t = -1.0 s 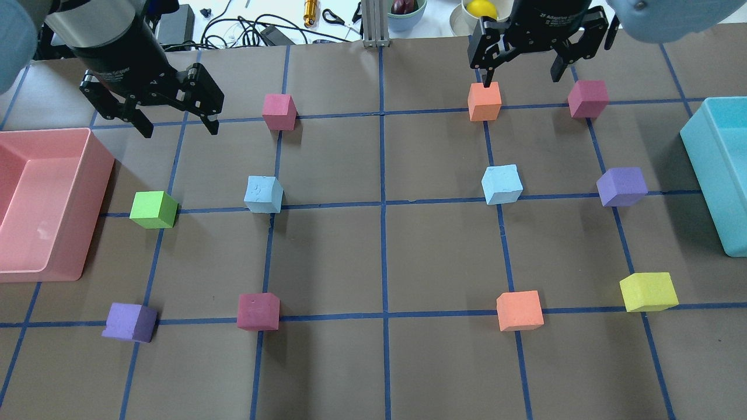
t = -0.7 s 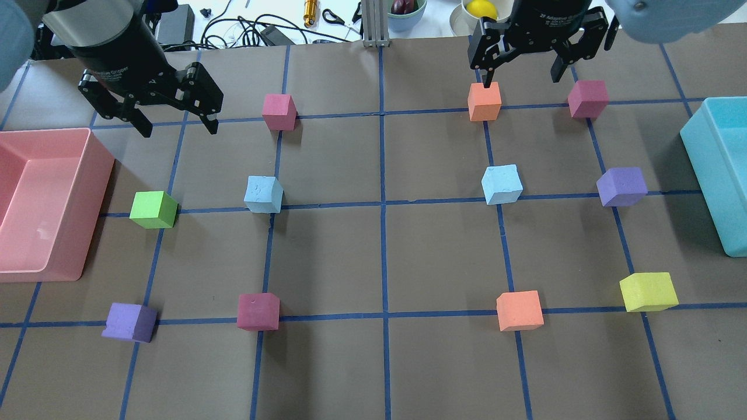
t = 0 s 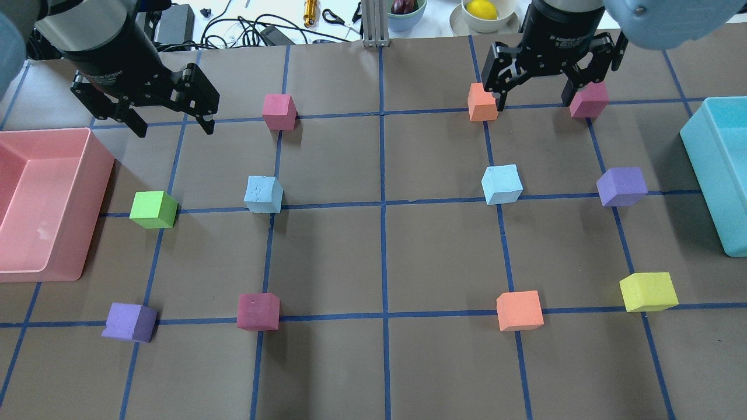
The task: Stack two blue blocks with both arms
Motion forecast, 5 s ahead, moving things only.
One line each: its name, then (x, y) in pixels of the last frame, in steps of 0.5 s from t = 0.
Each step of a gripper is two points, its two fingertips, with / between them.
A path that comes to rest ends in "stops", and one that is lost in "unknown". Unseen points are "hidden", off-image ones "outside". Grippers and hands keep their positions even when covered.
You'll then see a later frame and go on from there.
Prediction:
light blue block: (264, 194) (264, 194) (264, 194) (264, 194) (264, 194) (264, 192) (263, 186) (264, 180) (301, 152) (328, 139) (349, 136)
light blue block: (502, 184) (502, 185) (503, 185) (481, 173) (424, 155) (385, 153) (382, 151) stops
robot's left gripper: (149, 134)/(211, 131) (170, 144)/(226, 139) (214, 159)/(259, 154) (230, 173)/(272, 170) (240, 182)/(278, 181) (243, 189)/(282, 187) (250, 196)/(280, 195) (253, 181)/(275, 180) (283, 145)/(305, 144) (335, 144)/(357, 143) (356, 133)/(378, 131)
robot's right gripper: (502, 109)/(562, 104) (497, 163)/(543, 156) (488, 195)/(525, 188) (476, 181)/(500, 178) (409, 165)/(432, 165) (370, 159)/(393, 160) (367, 155)/(398, 156) (368, 125)/(409, 125) (427, 93)/(480, 92) (509, 115)/(574, 111) (516, 120)/(580, 113)

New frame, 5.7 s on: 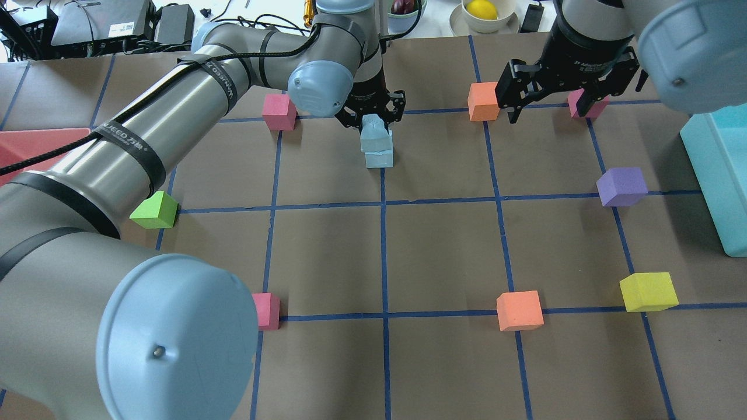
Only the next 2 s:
robot's left gripper: (364, 134)/(385, 131) (365, 138)/(394, 132) (357, 123)/(398, 115) (295, 102)/(341, 101) (199, 103)/(254, 103)

